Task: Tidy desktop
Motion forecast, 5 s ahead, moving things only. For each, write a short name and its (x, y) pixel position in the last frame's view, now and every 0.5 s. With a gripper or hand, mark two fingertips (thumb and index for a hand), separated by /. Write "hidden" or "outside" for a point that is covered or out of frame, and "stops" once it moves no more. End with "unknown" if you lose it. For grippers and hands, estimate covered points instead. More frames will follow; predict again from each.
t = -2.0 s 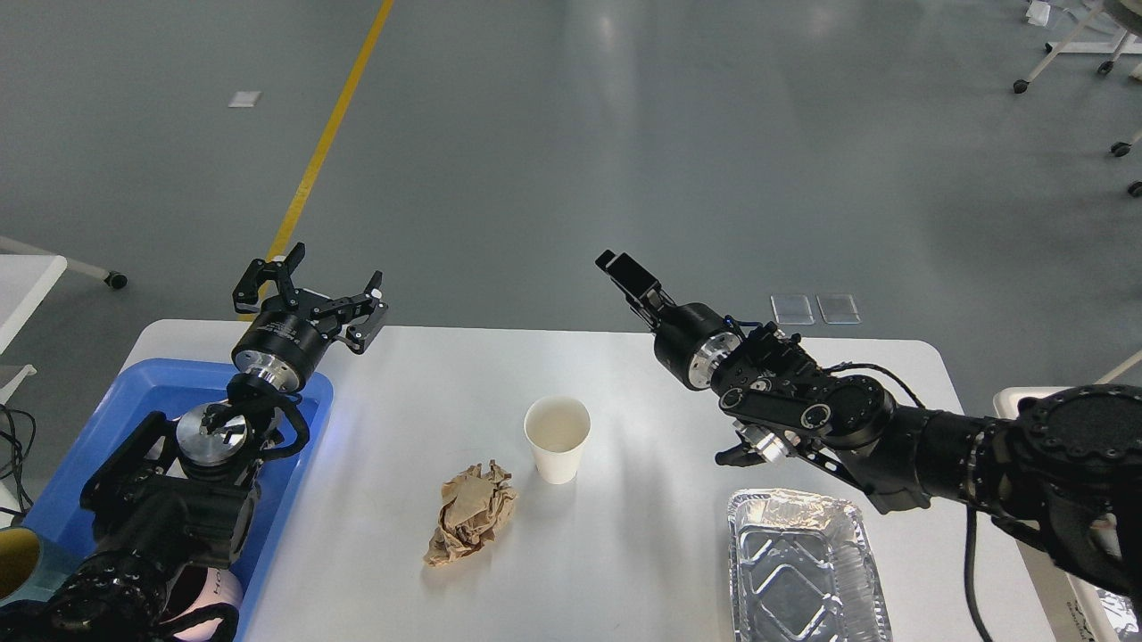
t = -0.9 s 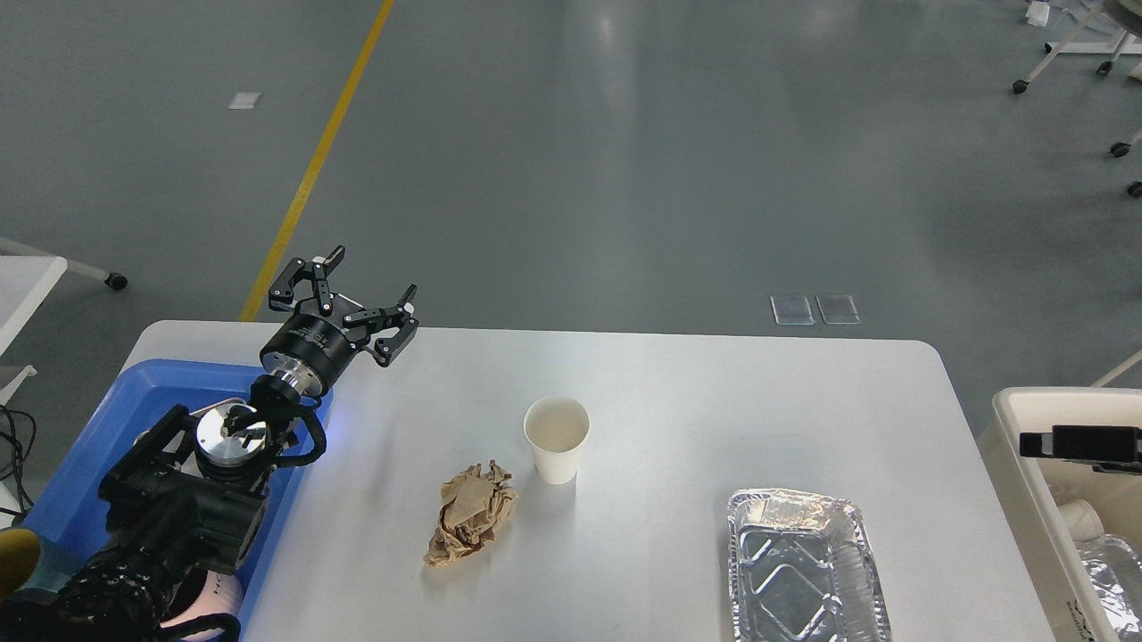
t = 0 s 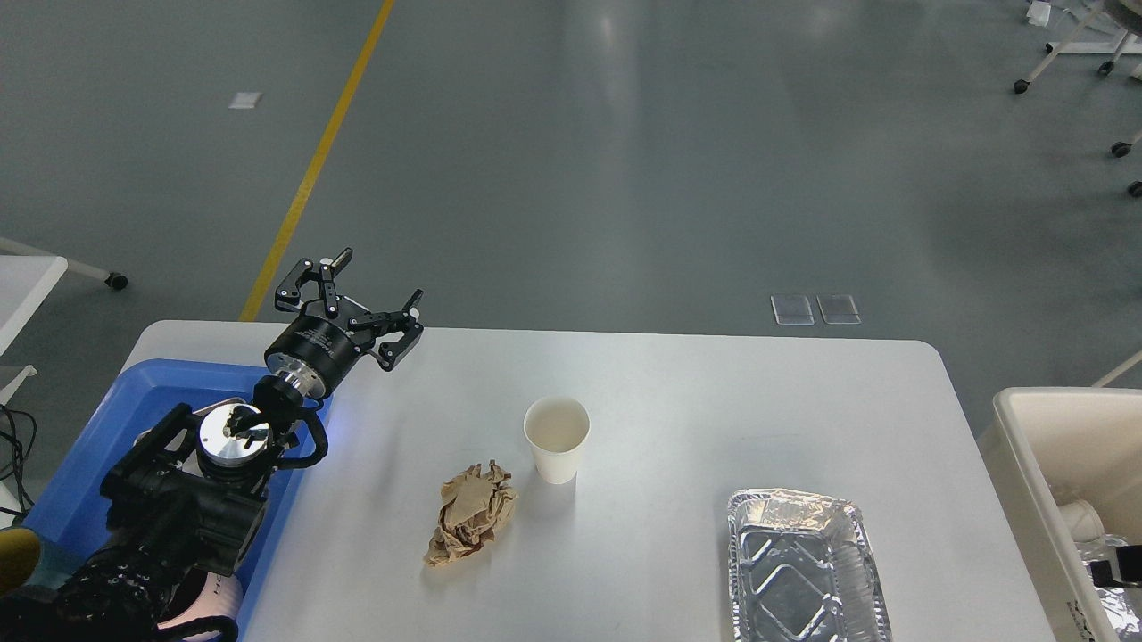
robot's right gripper: (1080, 568)/outside (1044, 613)/outside (918, 512)/(978, 530) (873, 494)/(930, 488) (823, 481)/(876, 460) (787, 475)/(838, 451) (755, 491)/(805, 465) (740, 506)/(789, 479) (750, 509)/(798, 483) (751, 518)/(799, 493) (764, 527)/(785, 515)

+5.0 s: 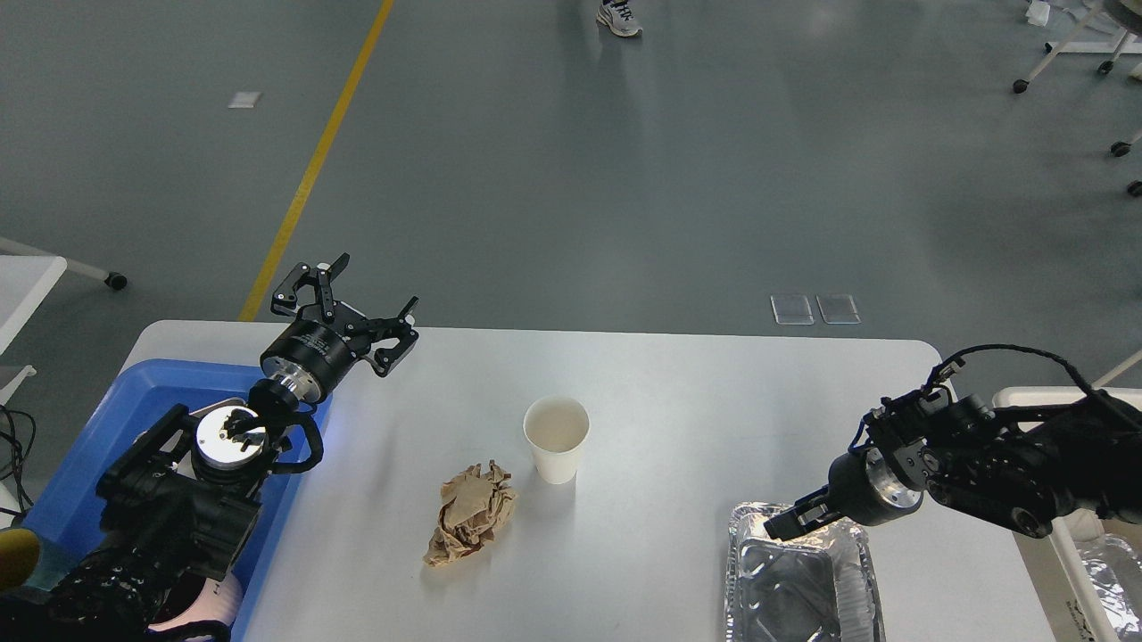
aluminum foil tray: (801, 585) (739, 573) (754, 552) (769, 514) (763, 422) (728, 360) (716, 338) (717, 332) (721, 325) (708, 319) (708, 319)
robot's left gripper: (356, 260)/(417, 299) (357, 259)/(418, 298) (359, 257)/(419, 296) (360, 253)/(421, 293) (361, 251)/(421, 292) (277, 210)/(342, 255) (182, 152)/(252, 206) (303, 159)/(309, 223) (261, 234)/(221, 278) (112, 262)/(55, 286) (3, 408)/outside
robot's right gripper: (764, 527)/(785, 515) (776, 526)/(781, 523) (793, 513)/(793, 513) (825, 483)/(825, 483) (824, 422)/(824, 422) (781, 354)/(781, 354) (773, 343)/(773, 343) (776, 337)/(776, 337) (780, 329)/(780, 329) (769, 327)/(769, 327) (770, 326)/(770, 326)

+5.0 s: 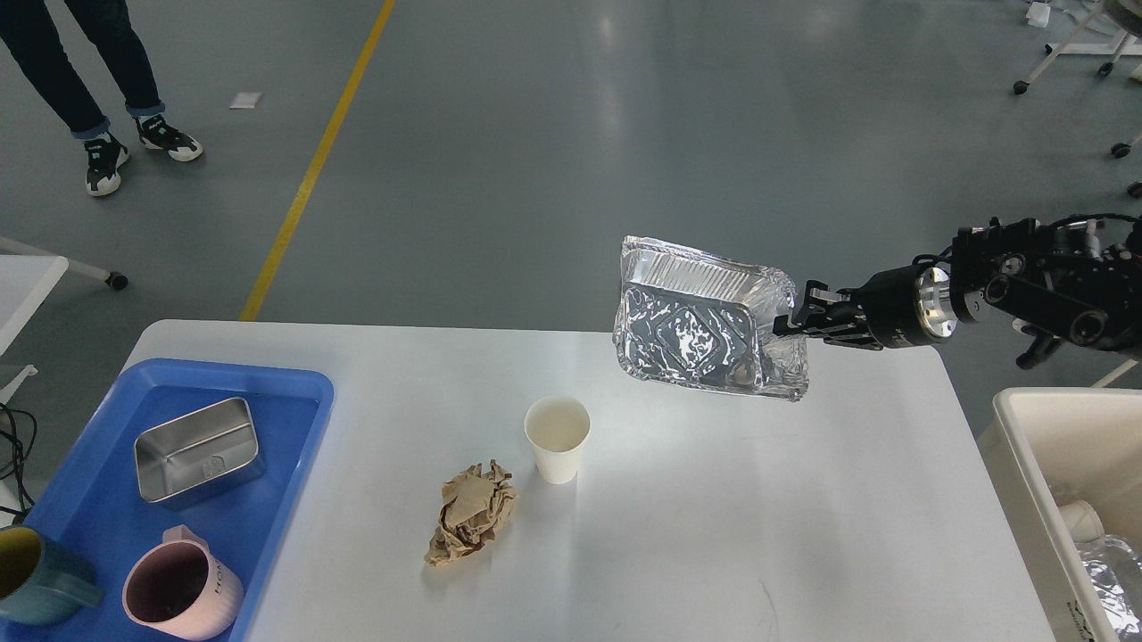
aluminum foil tray: (708, 319) (708, 321) (709, 332) (710, 375) (709, 379) (707, 380) (710, 378) (702, 402) (681, 414) (664, 418) (657, 410)
white paper cup: (557, 439) (557, 439) (557, 439) (557, 439) (553, 440) (550, 442) (527, 428) (399, 321) (450, 158) (640, 265) (675, 340)
robot's left gripper: (3, 408)/outside (101, 364)/(36, 395) (321, 328)/(260, 350) (528, 364)/(471, 382) (557, 394)/(500, 409) (547, 423)/(524, 427) (508, 430)/(508, 430) (372, 330)/(372, 330) (445, 150)/(445, 150) (648, 261)/(648, 261) (652, 332)/(652, 332)
robot's right gripper: (770, 326)/(770, 326) (768, 328)/(768, 328) (768, 329)/(768, 329) (771, 375)/(771, 375) (763, 378)/(763, 378) (765, 377)/(765, 377) (768, 376)/(768, 376) (761, 395)/(761, 395) (741, 403)/(741, 403) (721, 401)/(721, 401) (717, 387)/(717, 387)

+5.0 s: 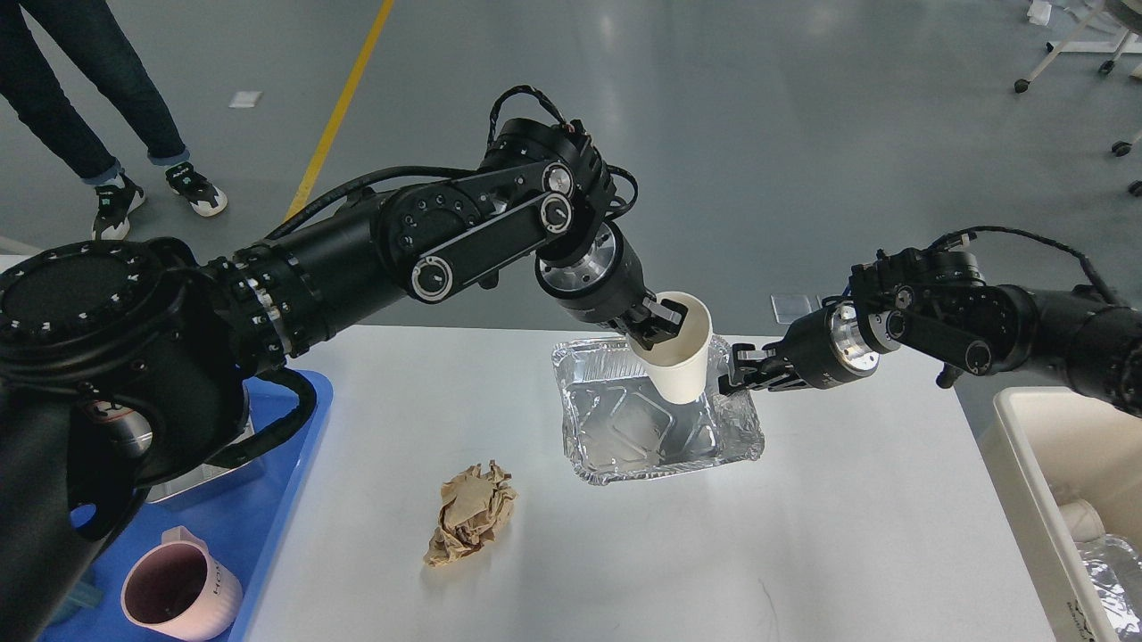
aluminum foil tray: (657, 408) (648, 405) (652, 405) (661, 401) (668, 390) (671, 382) (671, 382) (682, 382) stops
white paper cup: (673, 346) (666, 365) (688, 364) (696, 364) (702, 358) (707, 355) (705, 359) (718, 369) stops
crumpled brown paper: (471, 512) (471, 512) (471, 512) (471, 512) (471, 512) (471, 512) (471, 512) (471, 512) (470, 511) (469, 511) (449, 503)
robot's left gripper: (648, 336)/(648, 336) (655, 346)/(617, 338) (688, 303)/(616, 307) (644, 181)/(589, 216) (360, 282)/(322, 319) (48, 289)/outside (143, 306)/(71, 335) (438, 426)/(374, 428) (461, 471)/(402, 476) (473, 481)/(466, 482) (434, 471)/(434, 471)
robot's right gripper: (715, 387)/(715, 387) (711, 381)/(711, 381) (715, 382)/(715, 382) (722, 380)/(722, 380) (732, 369)/(732, 369) (735, 361)/(735, 361) (734, 363)/(734, 363) (745, 364)/(745, 364) stops

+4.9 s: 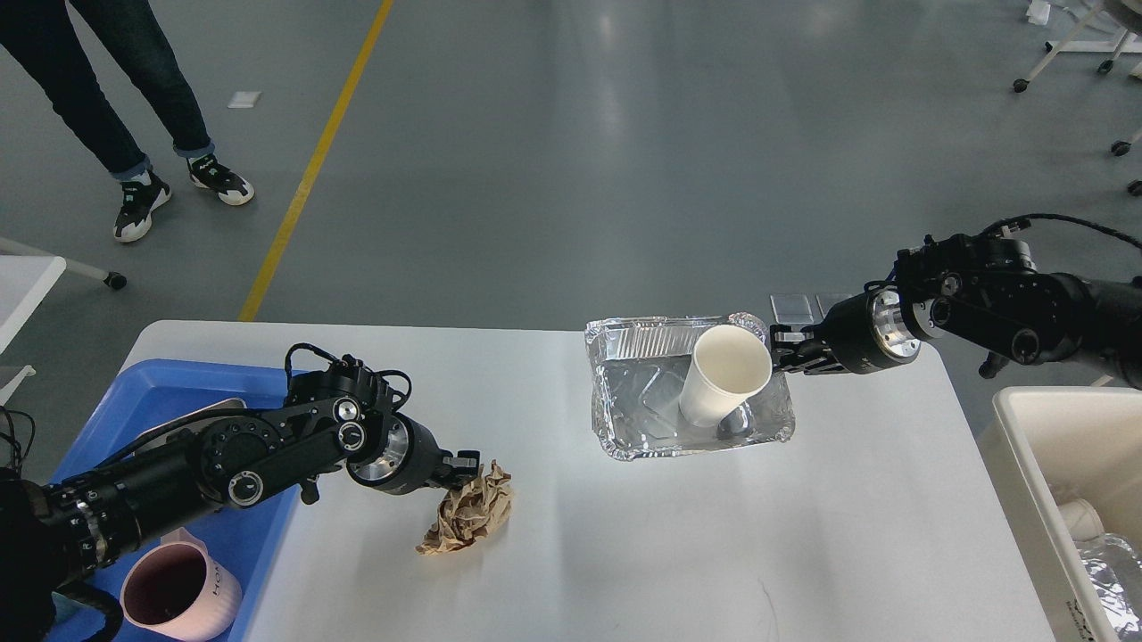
aluminum foil tray: (689, 385) (689, 387) (677, 390) (651, 396) (651, 387) (648, 385) (656, 384) (716, 295) (935, 228) (1077, 262) (1126, 352)
white paper cup: (724, 373) (724, 374) (713, 380) (689, 389) (689, 379) (690, 376) (711, 378) (777, 312) (1000, 296) (1109, 344) (1135, 426)
crumpled brown paper: (468, 510) (369, 441) (275, 231) (441, 159) (566, 295) (601, 370) (627, 406) (680, 313) (903, 246) (1054, 267) (1104, 349)
hand on the left: outside outside outside outside outside outside (62, 7)/(52, 12) (64, 16)/(66, 26) (166, 11)/(154, 25) (171, 6)/(157, 18) (42, 51)/(48, 69)
robot's left gripper: (459, 480)/(459, 480) (320, 382)/(320, 382) (222, 169)/(222, 169) (453, 120)/(453, 120) (595, 253)/(595, 253) (645, 294)/(569, 285) (607, 262)/(534, 271) (522, 81)/(514, 166) (429, 137)/(460, 213) (406, 164)/(441, 236) (383, 175)/(421, 244)
robot's right gripper: (751, 367)/(751, 367) (749, 368)/(749, 368) (742, 369)/(742, 369) (713, 374)/(713, 374) (713, 363)/(713, 363) (714, 359)/(714, 359) (723, 356)/(723, 356) (784, 300)/(784, 300) (998, 269)/(998, 269) outside outside

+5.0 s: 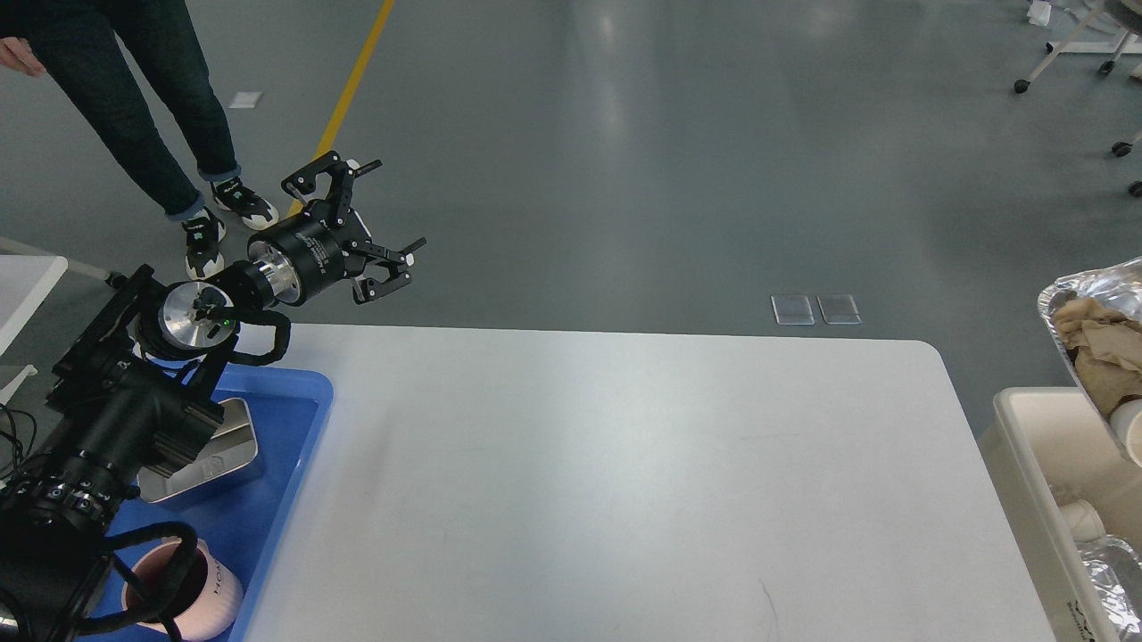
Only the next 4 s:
aluminum foil tray: (1128, 357) (1137, 432) (1140, 447) (1140, 450) (1127, 547) (1121, 577) (1121, 580) hidden hidden
crumpled brown paper: (1106, 353) (1129, 425) (1136, 440) (1137, 443) hidden (1115, 585) (1117, 588) hidden hidden
hand on the left: (36, 53)/(43, 71) outside (111, 16)/(100, 29) (108, 12)/(96, 21) (197, 24)/(198, 39) (195, 46)/(199, 62) (208, 50)/(209, 66) (172, 79)/(174, 95) (136, 105)/(141, 121)
hand on the right: outside outside (259, 5)/(269, 9) (282, 12)/(294, 16) (274, 17)/(285, 24) (224, 5)/(238, 9) outside outside (100, 11)/(121, 20)
robot's left gripper: (382, 176)/(421, 245) (373, 180)/(413, 248) (262, 177)/(327, 229) (261, 188)/(327, 238) (260, 188)/(326, 239) (266, 183)/(330, 235) (281, 181)/(342, 236) (293, 186)/(353, 241) unknown
robot's right gripper: outside outside outside outside outside outside (1037, 60)/(1002, 137) (843, 148)/(786, 204) unknown

